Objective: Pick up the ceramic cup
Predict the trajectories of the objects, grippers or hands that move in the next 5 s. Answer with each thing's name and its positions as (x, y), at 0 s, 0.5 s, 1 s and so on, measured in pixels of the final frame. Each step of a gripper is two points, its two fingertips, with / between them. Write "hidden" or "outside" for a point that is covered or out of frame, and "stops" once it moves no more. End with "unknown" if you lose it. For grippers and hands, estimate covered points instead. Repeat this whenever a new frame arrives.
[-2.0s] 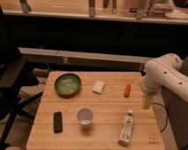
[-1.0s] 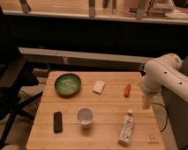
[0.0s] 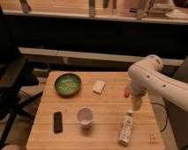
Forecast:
robot's right gripper: (136, 110)/(129, 89) (131, 111)/(121, 90) (129, 112)/(117, 92) (124, 112)/(111, 93) (119, 113)/(104, 94) (117, 114)/(101, 95) (113, 115)/(96, 98) (109, 119)/(91, 102) (109, 120)/(89, 105) (106, 124)/(86, 109) (105, 126)/(85, 112)

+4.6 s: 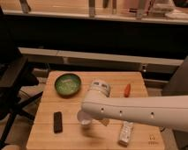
pale lavender ceramic cup: (85, 118) (85, 118) (85, 118) (85, 118) (84, 118) (84, 118) (83, 119) (81, 121) (83, 122) (83, 118) (86, 115)
robot's right gripper: (106, 124)/(86, 110) (104, 127)/(85, 113) (102, 129)/(82, 116) (100, 130)/(80, 119) (99, 132)/(79, 120) (99, 133)/(79, 121) (98, 134)/(79, 123) (93, 132)/(84, 127) (90, 128)/(89, 127) (91, 126)/(89, 125) (94, 122)/(92, 121)

